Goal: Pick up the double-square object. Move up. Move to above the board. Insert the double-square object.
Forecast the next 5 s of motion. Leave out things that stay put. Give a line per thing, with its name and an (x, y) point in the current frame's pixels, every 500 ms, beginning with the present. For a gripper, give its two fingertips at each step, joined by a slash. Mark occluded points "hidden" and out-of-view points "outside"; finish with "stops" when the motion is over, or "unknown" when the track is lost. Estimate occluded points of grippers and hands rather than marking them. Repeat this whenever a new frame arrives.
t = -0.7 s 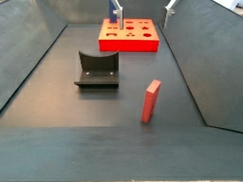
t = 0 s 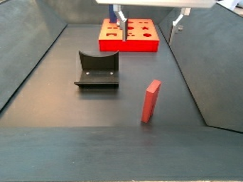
red double-square block: (151, 101) (151, 101) (152, 101) (153, 102) (154, 101) (154, 97) (155, 86) (160, 66) (166, 39) (162, 2) hidden
gripper: (127, 40)/(166, 43) (131, 55)/(171, 63) (134, 83)/(173, 93) (143, 94)/(165, 101) (147, 94)/(163, 99) (146, 91)/(162, 96) (147, 77)/(165, 82) (152, 56)/(173, 62) (160, 26)/(184, 32) outside outside

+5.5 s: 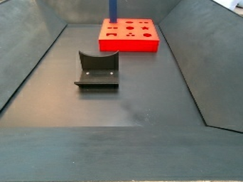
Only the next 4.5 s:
red double-square block: hidden hidden hidden hidden hidden (122, 0) (114, 0) (112, 3) (110, 9) (110, 14)
gripper: outside outside outside outside outside outside outside outside (108, 4)/(108, 7) (109, 8)/(109, 11)

